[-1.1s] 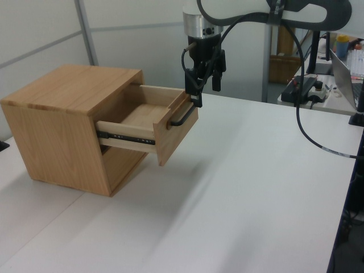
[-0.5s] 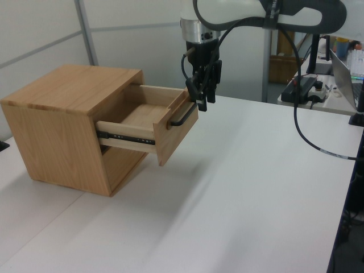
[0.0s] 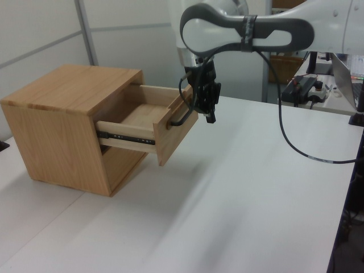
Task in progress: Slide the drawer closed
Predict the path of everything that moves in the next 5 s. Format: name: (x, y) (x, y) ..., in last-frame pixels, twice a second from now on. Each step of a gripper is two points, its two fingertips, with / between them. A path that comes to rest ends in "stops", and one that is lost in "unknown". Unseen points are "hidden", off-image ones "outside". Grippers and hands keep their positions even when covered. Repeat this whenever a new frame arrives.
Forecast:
wooden drawer with black handle: (149, 121) (149, 121) (144, 120) (134, 118) (122, 115) (118, 114) (115, 112) stops
gripper: (212, 121)/(211, 121) (195, 123)/(195, 123) (181, 121)/(181, 121) (160, 119)/(160, 119) (132, 107)/(131, 107) (123, 106)/(123, 106) (118, 107)/(118, 107) (118, 108)/(118, 108) (113, 105)/(113, 105) (125, 94)/(125, 94) (165, 93)/(164, 94)

